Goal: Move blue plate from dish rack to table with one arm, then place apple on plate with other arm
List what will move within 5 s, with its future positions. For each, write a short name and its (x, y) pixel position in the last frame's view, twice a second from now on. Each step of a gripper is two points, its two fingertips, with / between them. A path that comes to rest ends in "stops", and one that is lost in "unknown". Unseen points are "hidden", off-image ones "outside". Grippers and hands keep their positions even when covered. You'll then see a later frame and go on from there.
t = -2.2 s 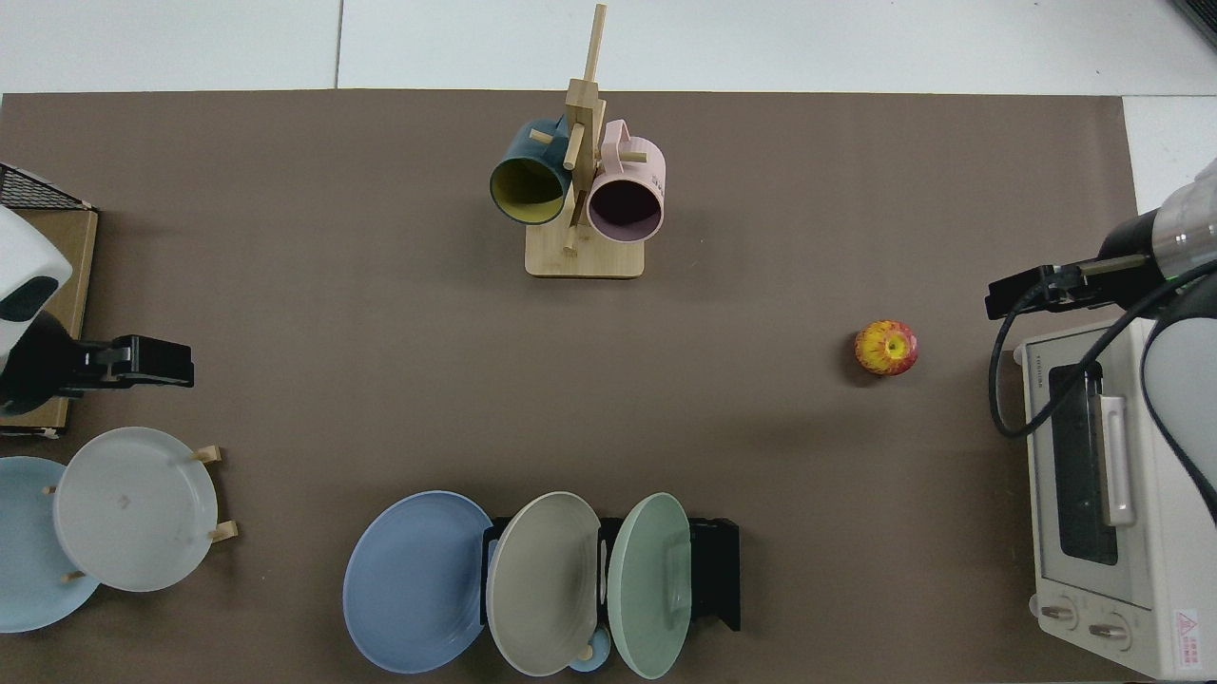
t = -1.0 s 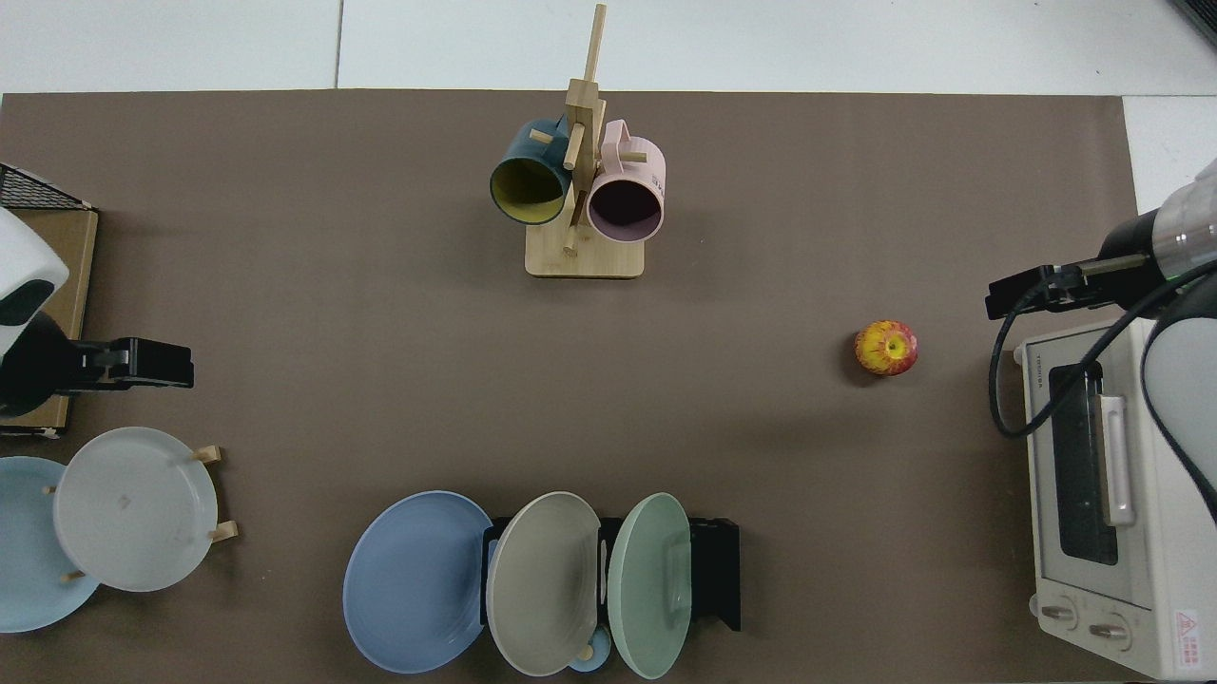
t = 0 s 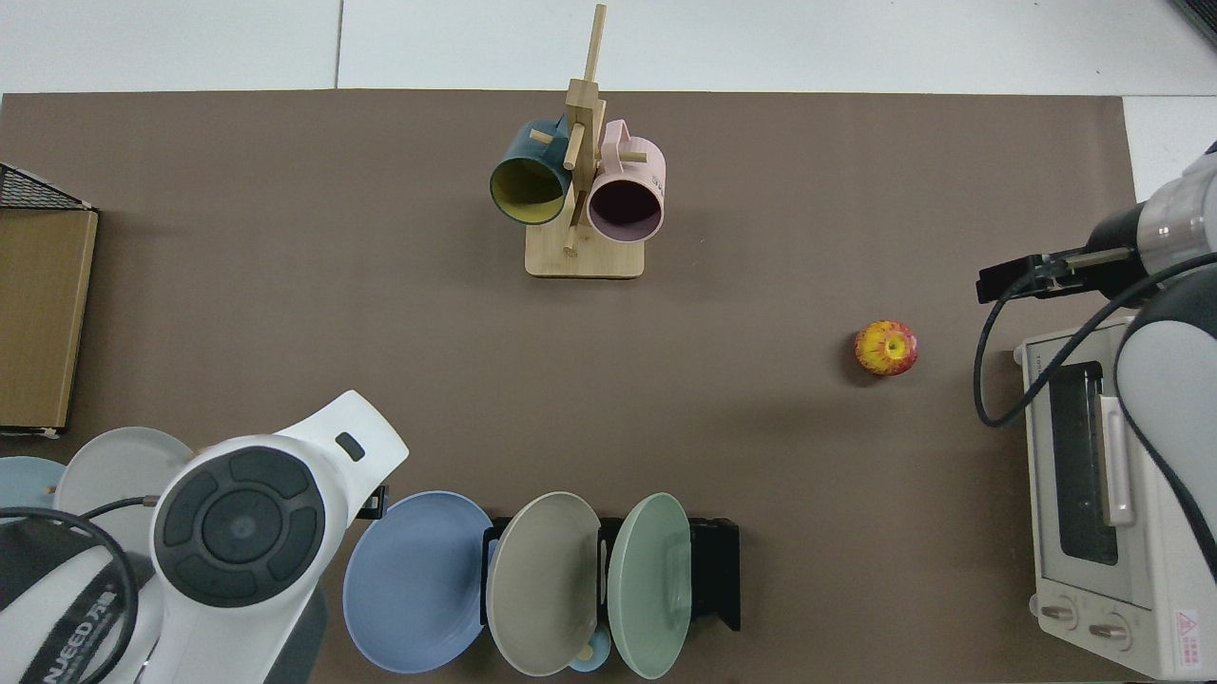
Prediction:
blue plate: (418, 581) (418, 581) (418, 581) (418, 581) (418, 581) (418, 581) (418, 581) (414, 576) (409, 569) (384, 492) (400, 415)
robot's left gripper: (351, 494)/(251, 492) (373, 527)/(281, 521) (387, 532)/(301, 524) (396, 542)/(314, 530) (405, 558)/(331, 541) (405, 575)/(334, 559) (373, 567)/(355, 563) (371, 563)/(359, 560) (342, 554)/(337, 553) (269, 473)/(263, 472) (308, 405)/(302, 405)
robot's right gripper: (1077, 285)/(986, 293) (990, 301)/(915, 307) (935, 316)/(865, 319) (925, 332)/(858, 337) (919, 344)/(854, 349) (904, 346)/(854, 350) (902, 341)/(852, 345) (904, 331)/(854, 335) stops

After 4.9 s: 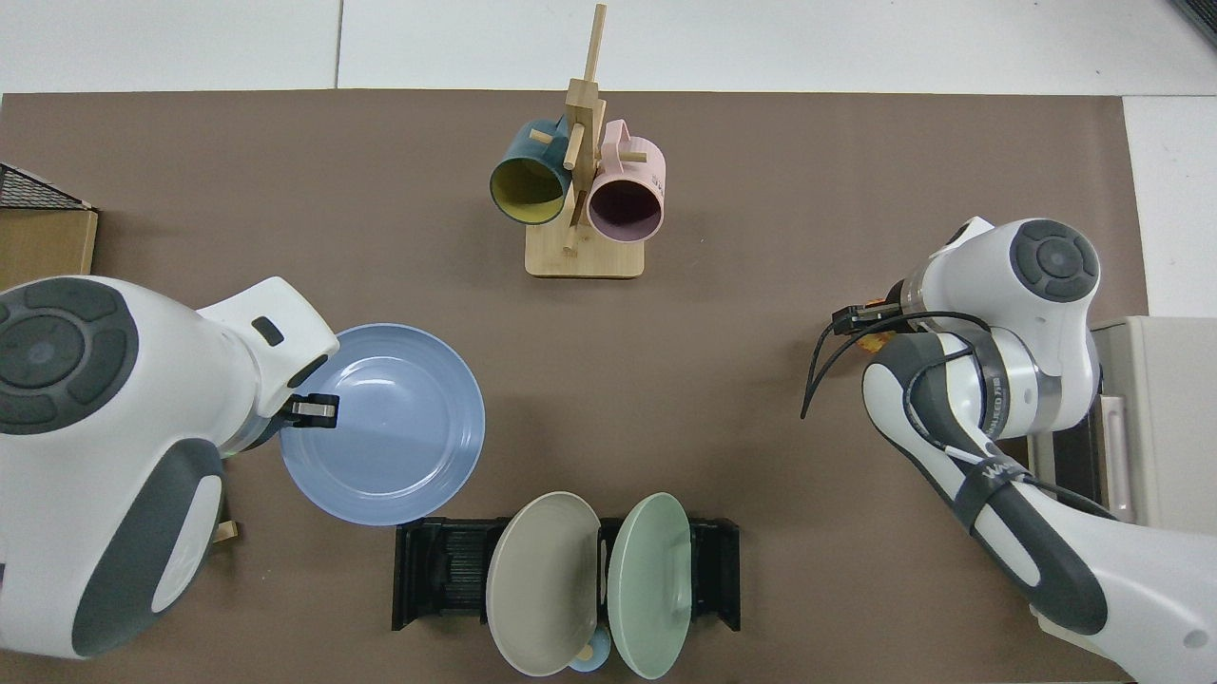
blue plate: (382, 424) (449, 393) (515, 390) (567, 397) (603, 405) stops
red-yellow apple: (888, 332) (888, 332) (888, 332) (888, 332) (888, 332) (888, 332) (864, 336) (790, 352) (700, 377) (644, 390) (610, 405)
robot's left gripper: (291, 416)/(284, 416) (367, 385)/(362, 385) (480, 383)/(476, 383) (522, 399)/(517, 399) (535, 405)/(531, 405) (543, 397)/(501, 397) (504, 387)/(432, 387) (349, 372)/(261, 372) (197, 379)/(102, 372) (198, 387)/(102, 376) (191, 376)/(94, 366)
robot's right gripper: (901, 324)/(850, 329) (901, 324)/(850, 329) (901, 324)/(850, 329) (901, 324)/(850, 329) (901, 324)/(850, 329) (901, 324)/(850, 329) (885, 327)/(834, 330) (819, 345)/(767, 344) (719, 374)/(665, 366) (657, 390)/(603, 377) (637, 404)/(586, 391)

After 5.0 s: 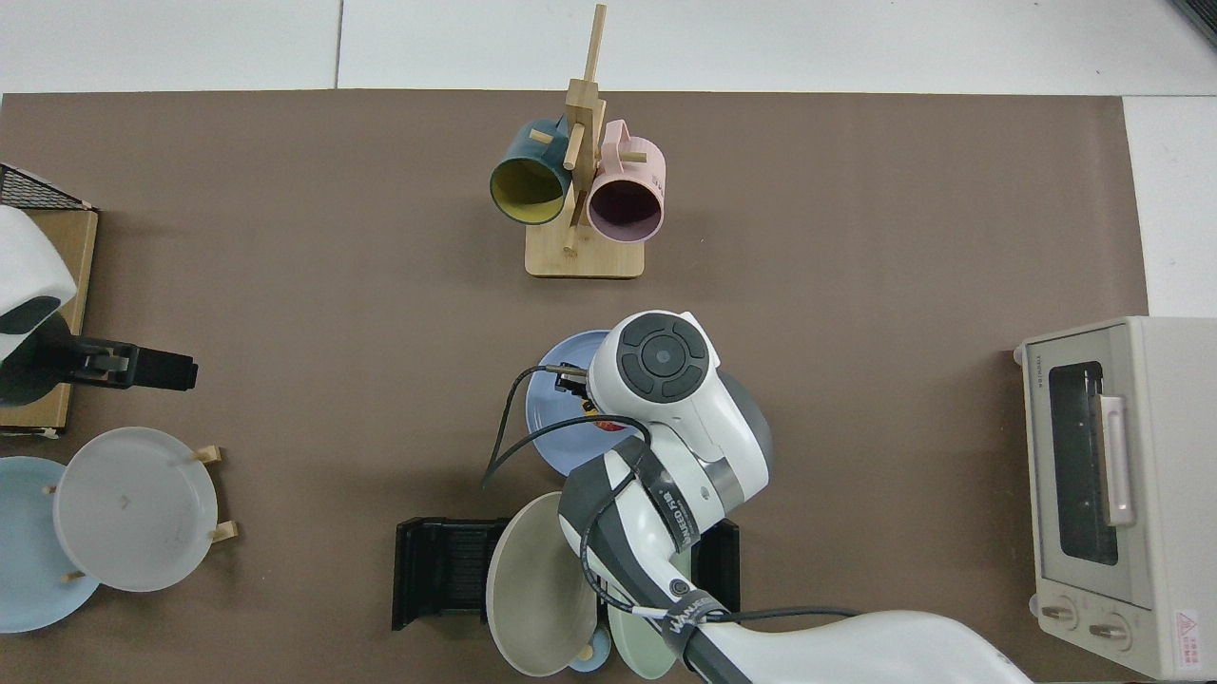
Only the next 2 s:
robot's left gripper: (191, 377)/(94, 367) (191, 355)/(94, 344) (201, 356)/(104, 344) stops
robot's right gripper: (638, 403)/(586, 389) (640, 414)/(579, 398) (666, 377)/(596, 361) (876, 286)/(802, 294) (1043, 280)/(961, 281)

